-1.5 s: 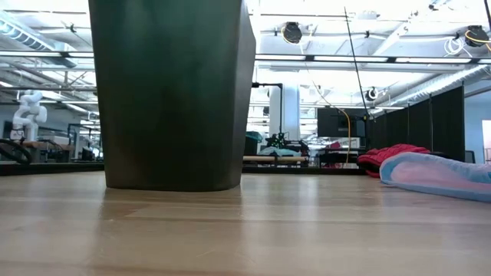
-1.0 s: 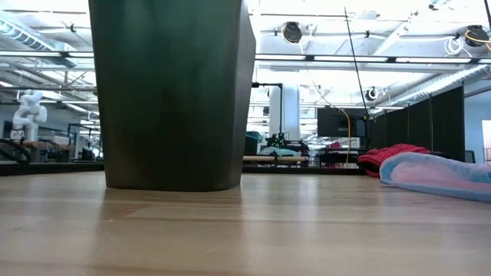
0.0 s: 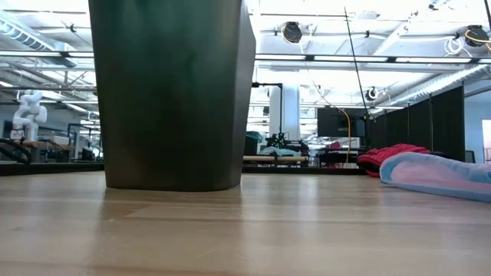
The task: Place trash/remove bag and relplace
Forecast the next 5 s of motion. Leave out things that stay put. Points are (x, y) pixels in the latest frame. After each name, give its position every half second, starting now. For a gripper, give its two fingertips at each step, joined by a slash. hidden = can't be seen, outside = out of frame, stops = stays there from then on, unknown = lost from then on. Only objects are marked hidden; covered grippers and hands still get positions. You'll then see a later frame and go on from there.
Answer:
dark translucent trash bin: (173, 89) (173, 89) (173, 89) (173, 89) (174, 89) (174, 89) (173, 89) (163, 89) stops
filled green trash bag: (173, 84) (173, 84) (173, 84) (173, 84) (173, 84) (173, 84) (170, 84) (161, 81) (159, 67) (188, 19) (225, 15)
robot's right gripper: outside outside outside outside (182, 11)/(182, 11) outside/(200, 1) outside outside outside outside outside

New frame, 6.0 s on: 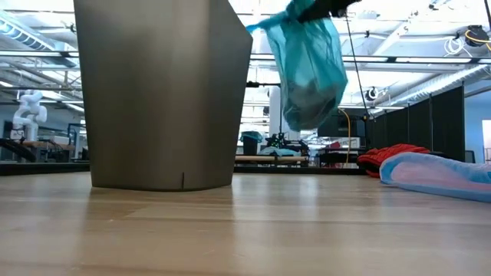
filled green trash bag: (308, 66) (318, 116) (326, 145) (327, 148) (324, 144) (326, 146) (326, 148) (325, 156) stops
robot's right gripper: (296, 21)/(296, 21) (318, 87)/(318, 87) (334, 129)/(334, 129) (343, 159)/(343, 159) (324, 122)/(329, 123) (336, 132)/(345, 130) (343, 114)/(349, 113) (337, 165)/(337, 165) (335, 127)/(337, 126) (354, 91)/(361, 94) (430, 101)/(438, 110)

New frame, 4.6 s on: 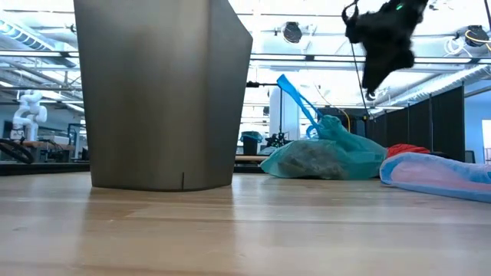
pink trash bag with blue rim: (443, 176) (443, 177) (443, 177) (439, 164) (416, 103) (363, 78) (310, 73) (300, 72) (290, 71) (275, 59) (255, 37)
robot's right gripper: (361, 88)/(368, 94) (429, 104)/(438, 115) (427, 174)/(443, 173) (418, 163)/(419, 163) (321, 25)/(321, 25) outside outside outside outside outside outside

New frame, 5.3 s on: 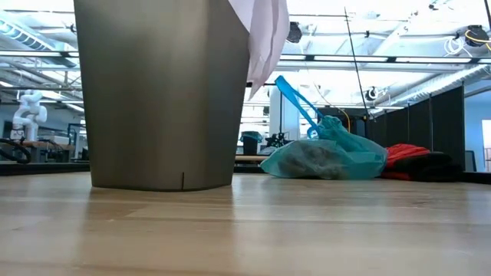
dark translucent trash bin: (162, 89) (162, 89) (162, 89) (162, 89) (162, 89) (162, 89) (162, 89) (162, 89) (162, 89) (164, 89) (173, 89)
pink trash bag with blue rim: (242, 23) (234, 17) (222, 12) (212, 11) (202, 9) (195, 9) (192, 9) (192, 11) (186, 11) (178, 13) (174, 17)
robot's right gripper: outside outside outside outside outside outside outside outside outside (170, 35)/(170, 35) (227, 15)/(227, 15)

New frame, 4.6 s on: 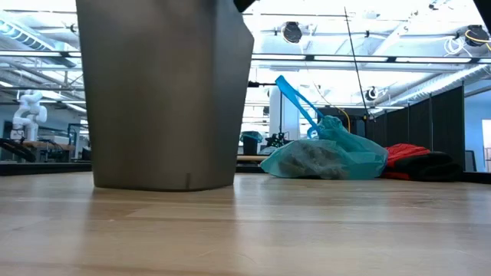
dark translucent trash bin: (164, 89) (175, 89) (186, 90) (188, 90) (188, 90) (188, 90) (188, 90) (193, 90) (195, 90) (195, 90) (203, 90)
pink trash bag with blue rim: (176, 14) (173, 18) (170, 22) (176, 24) (183, 24) (183, 24) (184, 23) (186, 24) (196, 26) (199, 27) (211, 28)
robot's right gripper: (181, 44)/(181, 44) outside outside outside outside outside outside (204, 5)/(204, 5) outside outside (227, 31)/(227, 31)

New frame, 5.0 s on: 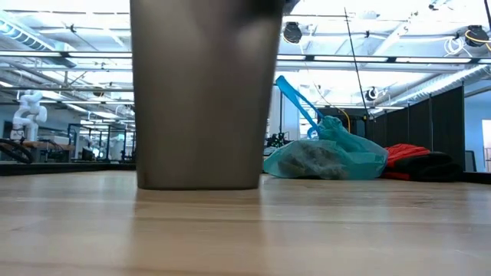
dark translucent trash bin: (203, 90) (213, 90) stops
robot's left gripper: outside outside outside outside outside outside outside outside (181, 2)/(181, 2) outside (175, 11)/(175, 11)
robot's right gripper: (227, 31)/(227, 31) outside outside outside outside outside outside outside stops

